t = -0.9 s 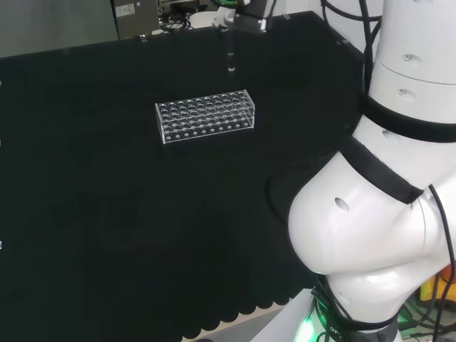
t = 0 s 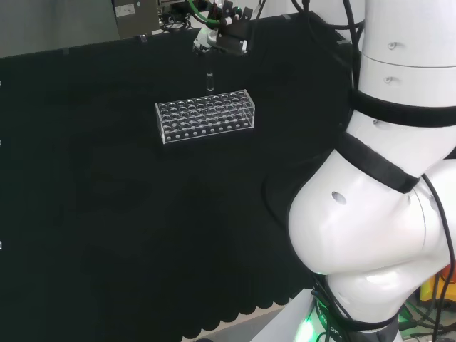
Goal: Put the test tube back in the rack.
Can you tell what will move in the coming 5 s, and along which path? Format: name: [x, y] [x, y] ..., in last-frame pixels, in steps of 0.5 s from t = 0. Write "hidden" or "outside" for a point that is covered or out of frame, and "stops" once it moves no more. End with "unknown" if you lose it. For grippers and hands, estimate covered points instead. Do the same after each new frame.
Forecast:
clear glass test tube: [209, 65] [207, 72] [209, 78] [210, 80] [210, 83] [208, 89] [208, 97] [208, 103] [205, 103] stops
robot's hand: [203, 49] [200, 58] [203, 64] [205, 65] [203, 68] [201, 76] [203, 85] [203, 92] [200, 90] [201, 82] [201, 59]

